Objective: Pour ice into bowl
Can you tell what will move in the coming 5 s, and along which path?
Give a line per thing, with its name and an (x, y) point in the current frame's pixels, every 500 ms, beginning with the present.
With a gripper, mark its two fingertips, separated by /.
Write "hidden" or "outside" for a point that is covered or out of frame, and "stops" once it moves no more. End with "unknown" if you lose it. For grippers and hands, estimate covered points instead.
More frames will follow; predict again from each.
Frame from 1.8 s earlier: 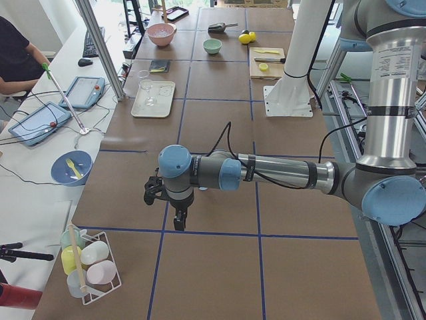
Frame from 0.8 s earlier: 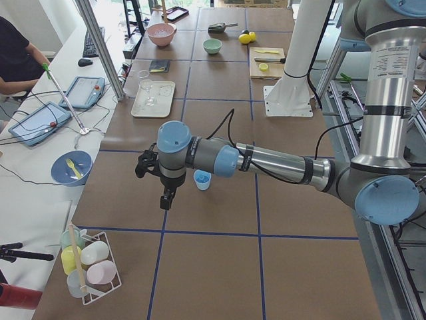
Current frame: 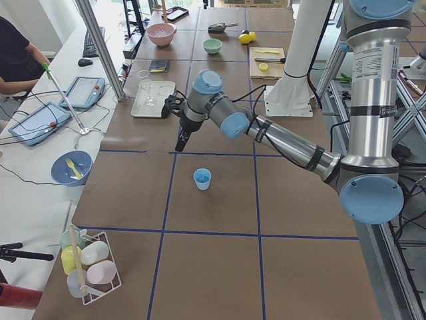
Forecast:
green bowl: (212, 46) (212, 46) (212, 46) (212, 46) (212, 46) (211, 48) (205, 56) (203, 65) (208, 76) (208, 84) (209, 91)
robot's left gripper: (179, 151)/(186, 134) (198, 157)/(201, 140) (203, 162)/(206, 146) (204, 163)/(207, 147) (203, 163)/(207, 147) (203, 165)/(207, 148) (210, 171)/(213, 154) (218, 180)/(219, 163) (213, 185)/(214, 169) (208, 187)/(208, 172) (206, 189)/(206, 174)
robot's right gripper: (206, 12)/(207, 10) (203, 26)/(206, 22) (207, 38)/(209, 34) (212, 46)/(214, 42) (214, 47)/(214, 46) (213, 46)/(213, 46) (208, 53)/(208, 53) (206, 65)/(206, 65) (212, 76)/(212, 75) (214, 85)/(214, 84) (214, 91)/(214, 91)

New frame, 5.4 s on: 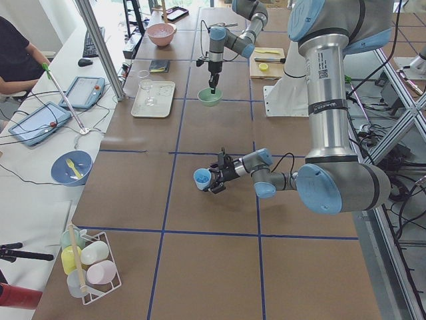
light blue cup: (202, 179) (198, 173) (194, 167) (191, 158) (190, 147) (188, 138) (189, 132) (196, 124) (200, 115) (201, 109) (201, 108)
green bowl: (210, 97) (210, 101) (210, 106) (210, 110) (210, 113) stops
robot's left gripper: (203, 190)/(203, 175) (199, 189)/(199, 176) (193, 181)/(194, 170) (187, 168)/(188, 157) (186, 155)/(188, 143) (184, 146)/(187, 136) (183, 137)/(187, 130) (191, 130)/(195, 125) (197, 116)/(200, 115) (196, 107)/(199, 111) (195, 104)/(198, 113)
robot's right gripper: (214, 95)/(214, 94) (215, 98)/(215, 97) (215, 102)/(216, 101) (213, 108)/(214, 108) (212, 112)/(213, 110) (207, 105)/(210, 100) (206, 91)/(210, 87) (206, 84)/(210, 80) (206, 80)/(210, 76) stops

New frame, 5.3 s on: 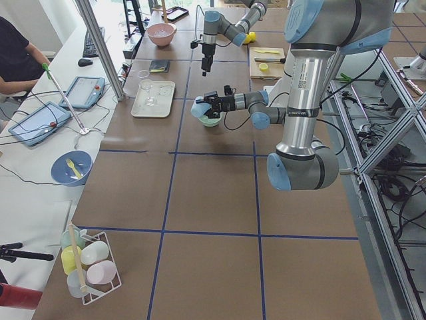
light blue cup: (200, 108) (201, 108) (201, 108) (202, 107) (202, 105) (202, 104) (205, 102) (207, 99) (207, 105) (204, 119) (202, 133)
robot's left gripper: (196, 103)/(198, 114) (197, 103)/(199, 114) (197, 102)/(199, 114) (197, 101)/(199, 113) (197, 100)/(198, 112) (197, 97)/(199, 110) (199, 98)/(204, 109) (201, 94)/(207, 103) (201, 99)/(208, 104) (197, 113)/(203, 114) (197, 132)/(204, 130)
robot's right gripper: (205, 78)/(209, 74) (205, 78)/(209, 74) (205, 78)/(209, 74) (205, 78)/(209, 74) (205, 78)/(209, 74) (205, 78)/(209, 74) (205, 78)/(209, 74) (205, 78)/(209, 75) (206, 78)/(210, 75) (209, 82)/(212, 79) (214, 88)/(217, 84)

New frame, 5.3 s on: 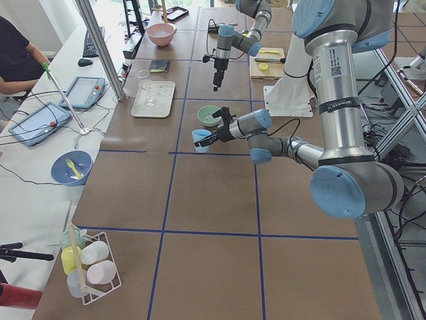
light blue cup: (201, 141) (199, 154) (198, 168) (197, 175) (196, 175) (195, 177) (196, 178) (200, 180) (201, 181) stops
green bowl: (210, 116) (210, 116) (210, 116) (210, 116) (209, 115) (208, 113) (204, 107) (201, 97) (199, 88) (198, 79) (202, 72)
robot's left gripper: (195, 144)/(202, 140) (194, 162)/(199, 154) (195, 176)/(197, 165) (196, 183)/(197, 171) (196, 184)/(197, 172) (193, 185)/(194, 173) (194, 187)/(194, 175) (197, 189)/(198, 177) (198, 190)/(199, 178) (200, 191)/(200, 174) (200, 188)/(201, 172)
robot's right gripper: (216, 92)/(219, 89) (217, 99)/(221, 95) (216, 103)/(220, 98) (210, 110)/(214, 105) (211, 113)/(213, 109) (212, 111)/(212, 111) (208, 106)/(208, 105) (202, 94)/(203, 94) (200, 86)/(200, 86) (201, 79)/(201, 78) (204, 72)/(204, 71)

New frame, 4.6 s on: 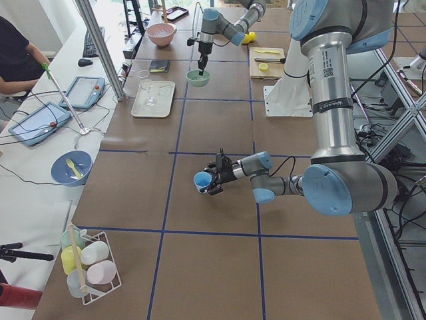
green bowl: (198, 78) (202, 71) (207, 63) (213, 51) (219, 41) (217, 42) (215, 43) stops
robot's left gripper: (200, 190)/(200, 174) (200, 189)/(201, 172) (199, 180)/(201, 164) (190, 171)/(194, 156) (178, 170)/(186, 157) (178, 175)/(187, 162) (176, 179)/(187, 167) (177, 184)/(189, 171) (182, 193)/(195, 179) (182, 196)/(195, 181) (186, 201)/(198, 184)
robot's right gripper: (202, 77)/(202, 77) (204, 71)/(204, 71) (212, 61)/(212, 61) (218, 51)/(218, 51) (219, 41)/(219, 41) (215, 41)/(215, 41) (213, 43)/(213, 42) (213, 41)/(213, 37) (213, 34)/(212, 30) (214, 20)/(213, 14) (218, 6)/(217, 1)

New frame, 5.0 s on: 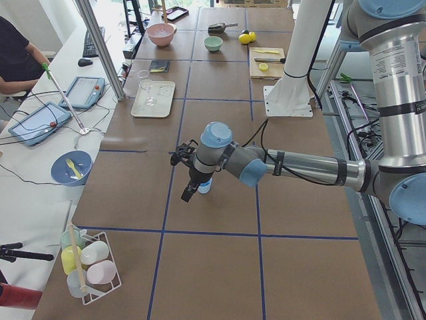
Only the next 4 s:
robot's left gripper: (186, 200)/(198, 184) (177, 215)/(188, 195) (186, 233)/(193, 210) (185, 234)/(191, 210) (185, 232)/(190, 209) stops

